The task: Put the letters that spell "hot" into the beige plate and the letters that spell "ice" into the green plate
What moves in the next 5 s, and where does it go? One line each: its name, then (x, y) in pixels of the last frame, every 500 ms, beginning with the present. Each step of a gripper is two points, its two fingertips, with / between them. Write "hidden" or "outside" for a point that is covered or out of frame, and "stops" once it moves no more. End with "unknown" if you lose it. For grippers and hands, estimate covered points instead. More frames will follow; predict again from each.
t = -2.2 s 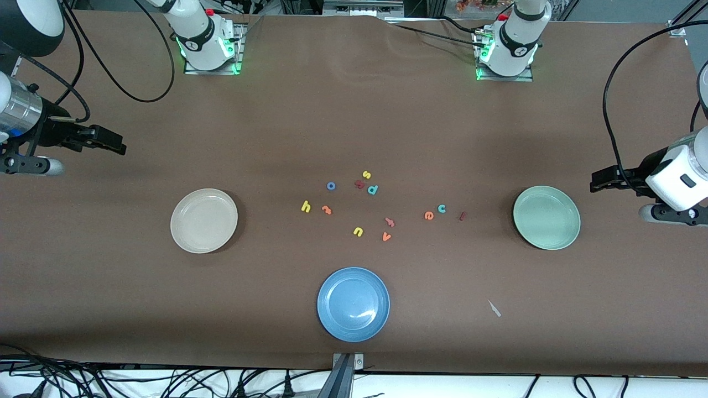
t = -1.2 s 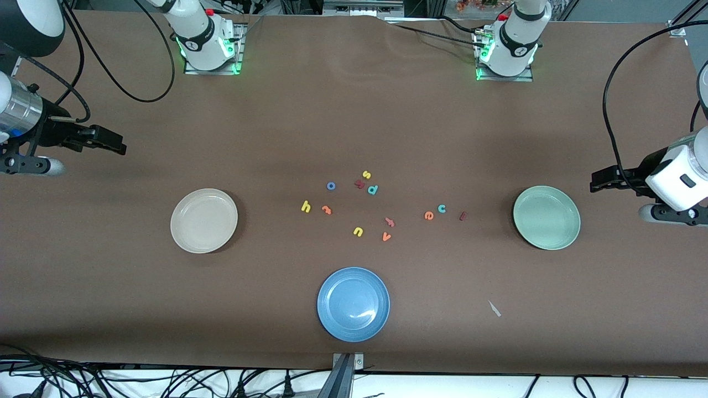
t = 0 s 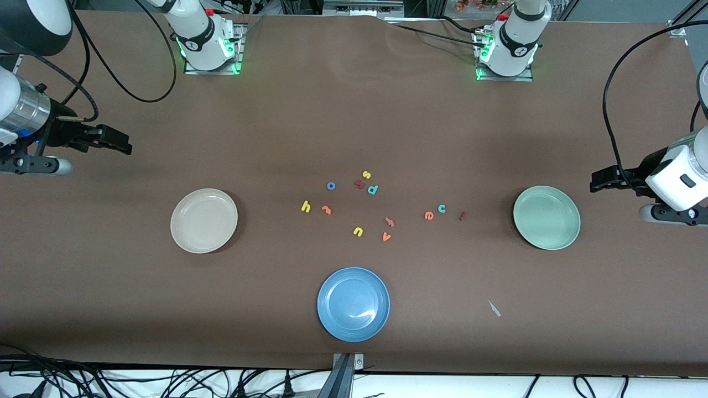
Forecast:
robot's left gripper: (593, 187)/(635, 191) (588, 187)/(630, 191) (546, 190)/(583, 194) (489, 202)/(520, 205) (462, 208)/(490, 209) (454, 208)/(477, 209) (460, 211)/(472, 211) (459, 212)/(470, 212) (458, 214)/(466, 214) (468, 217)/(470, 217) (546, 209)/(548, 209)
robot's right gripper: (90, 149)/(129, 151) (102, 157)/(141, 160) (153, 190)/(188, 198) (213, 201)/(244, 213) (271, 207)/(297, 221) (284, 211)/(307, 227) (297, 206)/(319, 223) (297, 203)/(318, 219) (298, 202)/(318, 217) (304, 208)/(313, 214) (301, 210)/(308, 214)

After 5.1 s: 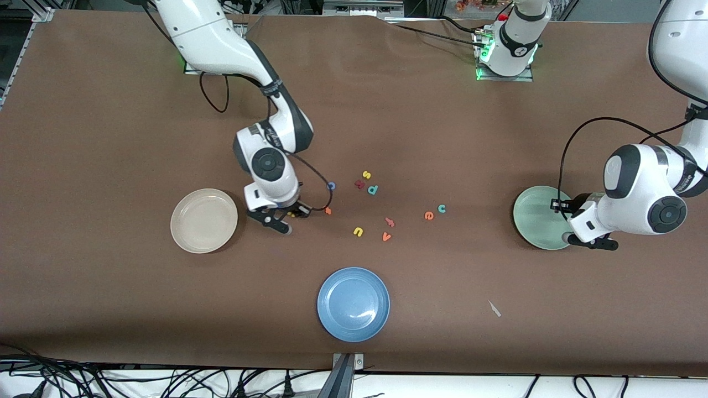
yellow letter h: (291, 213) (269, 217) (246, 222) (225, 226) stops
robot's left gripper: (555, 206)/(557, 206) (549, 206)/(560, 208) (517, 206)/(548, 206) (452, 210)/(480, 200) (433, 214)/(453, 204) (432, 213)/(450, 205) (435, 213)/(451, 207) (435, 212)/(450, 206) (438, 210)/(445, 207) (447, 209)/(453, 207) (517, 199)/(524, 198)
robot's right gripper: (289, 211)/(296, 214) (233, 214)/(241, 216) (200, 219)/(209, 220) (200, 216)/(221, 220) (230, 213)/(251, 220) (284, 210)/(301, 220) (304, 212)/(320, 224) (319, 209)/(335, 222) stops

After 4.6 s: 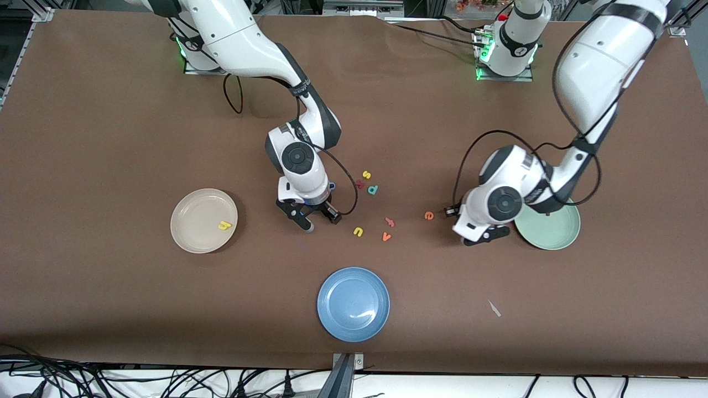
orange letter e: (429, 216) (429, 216) (429, 216) (429, 216) (429, 216) hidden hidden hidden hidden (513, 199) hidden
robot's left gripper: (455, 207)/(462, 206) (528, 198)/(535, 197) (537, 197)/(544, 198) (524, 203)/(549, 204) (462, 207)/(489, 198) (423, 217)/(445, 206) (421, 220)/(438, 210) (424, 220)/(432, 216) (427, 222)/(434, 218) (474, 210)/(482, 208) (533, 207)/(542, 207)
robot's right gripper: (317, 207)/(332, 220) (320, 206)/(335, 218) (323, 208)/(335, 218) (325, 210)/(333, 217) (298, 212)/(308, 218) (241, 216)/(252, 220) (205, 219)/(217, 222) (197, 217)/(223, 223) (231, 209)/(256, 220) (286, 197)/(307, 213) (320, 185)/(337, 203)

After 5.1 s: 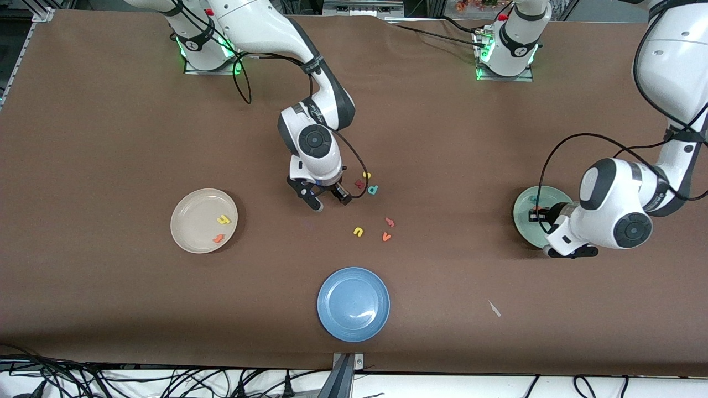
robot's left gripper: (532, 212)/(541, 212) (532, 219)/(553, 219) (561, 203)/(598, 203) (574, 187)/(615, 188) (576, 189)/(618, 190) (571, 188)/(613, 187) (573, 192)/(616, 191) (575, 190)/(618, 189) (572, 188)/(615, 188) stops
robot's right gripper: (324, 182)/(341, 200) (322, 182)/(338, 200) (323, 182)/(339, 199) (325, 182)/(340, 197) (328, 186)/(336, 194) (326, 188)/(332, 194) (272, 192)/(280, 197) (199, 203)/(208, 205) (172, 206)/(194, 210) (167, 205)/(200, 211) (138, 193)/(176, 199)

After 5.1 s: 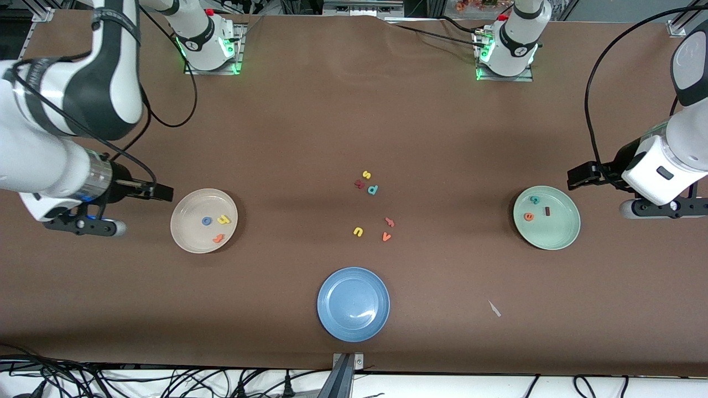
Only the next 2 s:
robot's right gripper: (132, 192)/(170, 197) (89, 180)/(126, 183) (74, 141)/(115, 143) (67, 133)/(110, 135) (57, 131)/(103, 131)

